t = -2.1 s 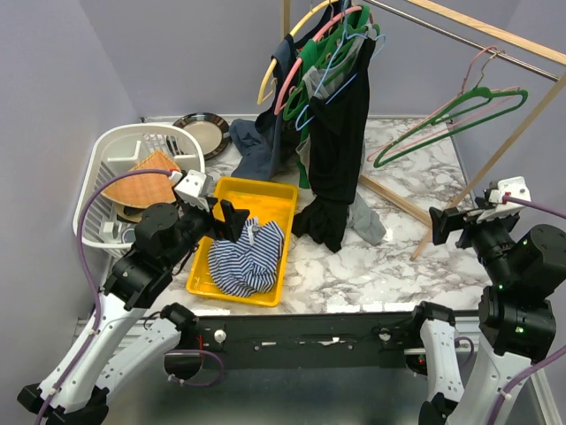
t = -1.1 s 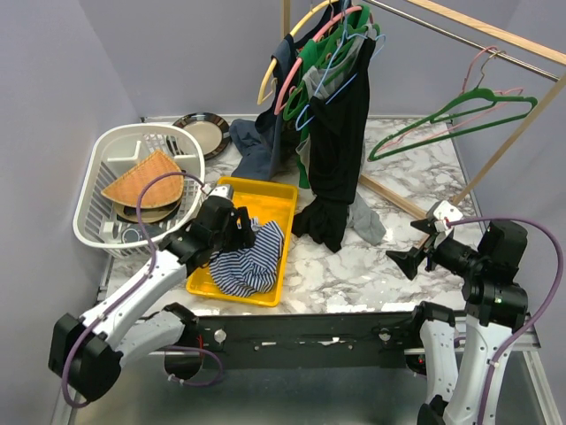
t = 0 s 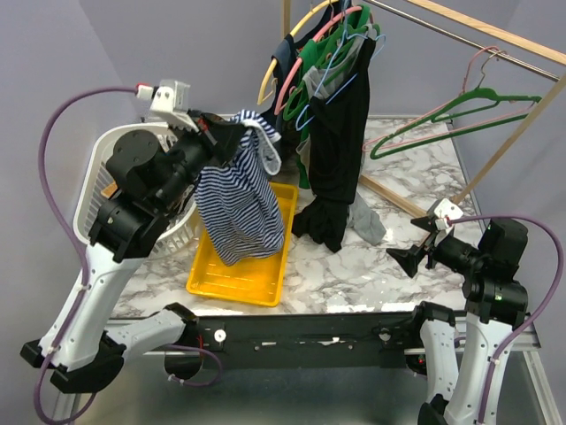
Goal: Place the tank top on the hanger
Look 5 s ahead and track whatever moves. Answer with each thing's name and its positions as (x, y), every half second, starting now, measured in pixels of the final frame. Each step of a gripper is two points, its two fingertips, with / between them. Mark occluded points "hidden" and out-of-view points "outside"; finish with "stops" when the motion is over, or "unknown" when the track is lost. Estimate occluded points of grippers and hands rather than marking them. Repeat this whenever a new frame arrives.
blue and white striped tank top: (240, 190) (320, 209) (354, 250) (344, 268) (344, 268) (345, 268) (347, 267) (351, 262) (349, 268) stops
robot's left gripper: (246, 124)/(246, 124) (346, 133)/(346, 133) (323, 224)/(323, 224) (293, 226)/(310, 235) (310, 251)/(326, 262) (315, 254)/(332, 262) (324, 237)/(324, 237) (309, 211)/(309, 211) (295, 210)/(313, 219) (324, 124)/(342, 140) (348, 116)/(360, 127)
robot's right gripper: (388, 248)/(411, 221) (393, 241)/(420, 217) (397, 240)/(424, 218) (385, 270)/(398, 240) (380, 248)/(392, 227) (376, 244)/(384, 231) (392, 215)/(392, 215) (399, 209)/(399, 209) (381, 240)/(399, 220) (371, 248)/(384, 223) (371, 249)/(384, 223)

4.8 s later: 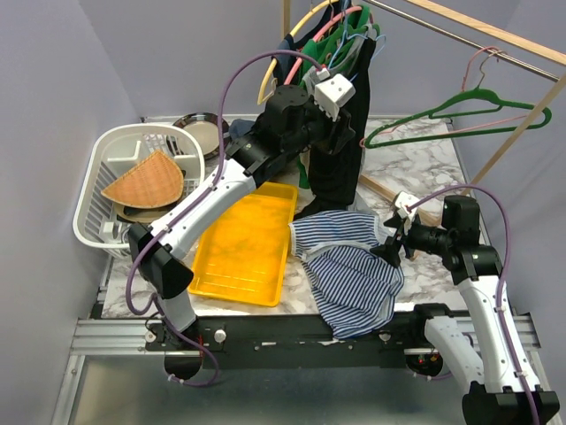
pink wire hanger: (454, 112) (454, 112) (453, 112) (451, 109) (453, 104) (454, 101) (446, 94) (405, 103) (349, 147) (318, 202) (334, 246)
green hanger: (465, 118) (463, 117) (465, 120) (462, 120) (464, 120) (466, 118) (471, 117) (455, 122) (451, 129) (463, 123) (454, 114)
robot's left gripper: (343, 121)/(354, 132) (353, 114)/(365, 126) (364, 121)/(375, 136) (378, 126)/(387, 141) (390, 137)/(390, 137) (388, 138)/(388, 138) (385, 136)/(385, 136) (348, 141)/(348, 141) (294, 186)/(294, 186) (261, 240)/(261, 240) (279, 265)/(279, 265)
robot's right gripper: (370, 249)/(384, 224) (371, 249)/(384, 224) (371, 249)/(384, 224) (370, 249)/(383, 224) (372, 248)/(385, 223) (372, 248)/(386, 223) (373, 247)/(386, 222) (372, 250)/(385, 225) (371, 259)/(381, 231) (375, 265)/(380, 227) (371, 261)/(373, 226)

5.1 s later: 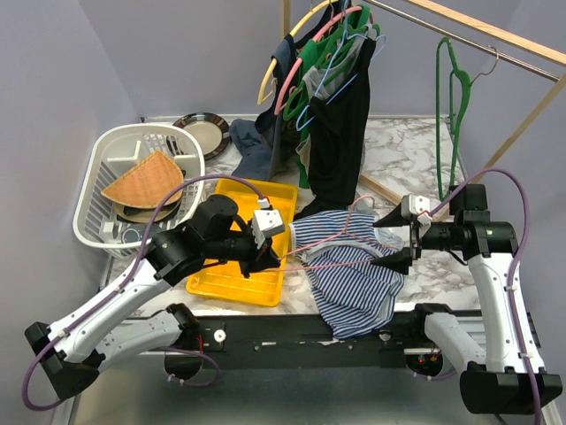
pink wire hanger: (338, 251) (356, 259) (386, 258) (394, 258) (395, 258) stops
green hanger: (452, 113) (461, 123) (449, 120) (465, 122) (455, 116) (466, 118) (466, 118) (464, 119) (458, 121) stops
robot's left gripper: (281, 265)/(281, 265) (299, 265)/(299, 265) (285, 242)/(298, 263) (298, 258)/(312, 271) (302, 250)/(316, 257) (304, 246)/(304, 246) (307, 240)/(318, 248) (301, 246)/(312, 254) (303, 242)/(303, 242) (299, 248)/(313, 259) (303, 239)/(314, 244)
robot's right gripper: (371, 261)/(373, 226) (368, 251)/(368, 251) (398, 249)/(398, 249) (414, 250)/(414, 250) (414, 250)/(414, 250) (414, 254)/(414, 254) (412, 255)/(412, 255) (415, 255)/(415, 255) (412, 256)/(412, 256) (418, 255)/(418, 255) (417, 255)/(417, 255)

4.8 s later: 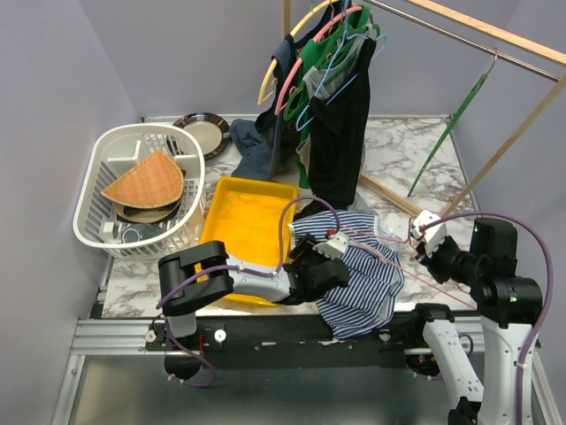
pink wire hanger: (399, 260) (396, 263) (392, 266) (390, 267) (389, 268) (388, 268) (387, 262) (387, 261) (384, 257) (376, 254) (367, 251)
robot's left gripper: (300, 241)/(314, 249) (308, 241)/(308, 241) (313, 245)/(314, 246) (305, 246)/(310, 249) (302, 244)/(311, 250) (299, 248)/(307, 254) (298, 255)/(298, 255) (300, 248)/(300, 248) (303, 245)/(303, 245) (311, 241)/(311, 241) (327, 234)/(327, 234)
robot's right gripper: (418, 255)/(418, 255) (415, 258)/(415, 258) (406, 259)/(406, 259) (404, 262)/(404, 262) (403, 264)/(403, 264) (401, 265)/(401, 265) (399, 256)/(399, 256) (399, 256)/(399, 256) (396, 250)/(396, 250) (391, 244)/(391, 244) (381, 244)/(381, 244)

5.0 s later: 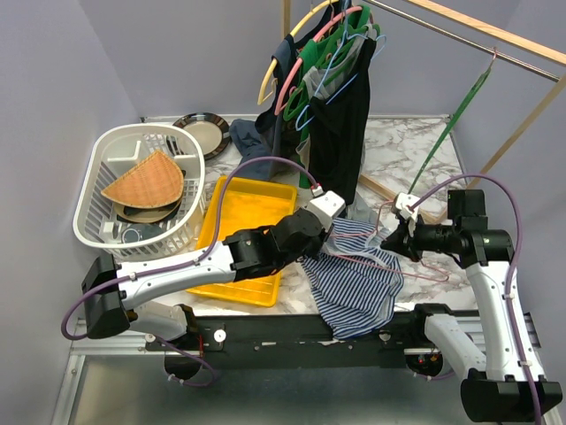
pink wire hanger: (367, 251) (364, 257) (362, 262) (362, 263) (335, 255) (322, 238) (319, 233) (317, 231) stops
robot's left gripper: (327, 234)/(327, 234) (315, 219)/(332, 249) (333, 237)/(334, 269) (338, 263)/(338, 263) (308, 261)/(308, 261) (300, 252)/(300, 252) (302, 247)/(302, 247) (293, 240)/(293, 240) (290, 244)/(290, 244) stops
robot's right gripper: (381, 244)/(381, 244) (377, 245)/(377, 245) (375, 257)/(375, 257) (375, 258)/(375, 258) (375, 261)/(382, 232) (377, 270)/(385, 246) (380, 263)/(387, 244) (384, 247)/(384, 247) (406, 211)/(406, 211) (411, 201)/(411, 201) (405, 205)/(405, 205)

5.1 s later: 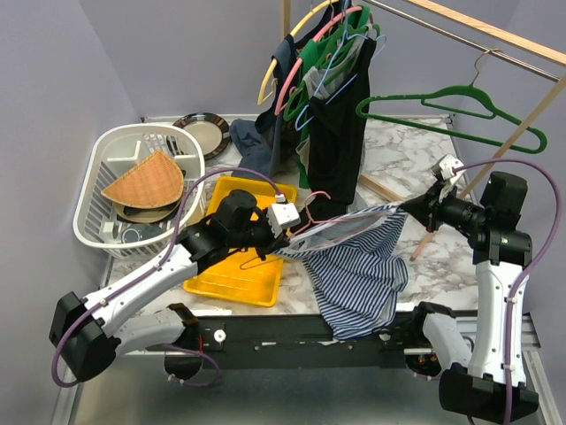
blue and white striped tank top: (350, 266) (347, 261) (342, 239) (338, 223) (340, 209) (346, 192) (351, 182) (355, 175) (360, 167) (371, 148) (381, 126)
pink wire hanger: (316, 229) (320, 209) (319, 176) (316, 157) (320, 140) (329, 121) (336, 110) (343, 103) (349, 96) (362, 79) (375, 62)
robot's left gripper: (290, 243)/(290, 243) (296, 222)/(296, 222) (291, 193)/(291, 193) (298, 174)/(298, 174) (302, 155)/(302, 155) (313, 134)/(313, 134) (327, 129)/(327, 129) (336, 138)/(336, 138) (328, 118)/(328, 118) (341, 88)/(341, 88) (357, 79)/(357, 79)
robot's right gripper: (402, 204)/(402, 204) (389, 220)/(409, 199) (397, 216)/(424, 200) (395, 221)/(422, 208) stops

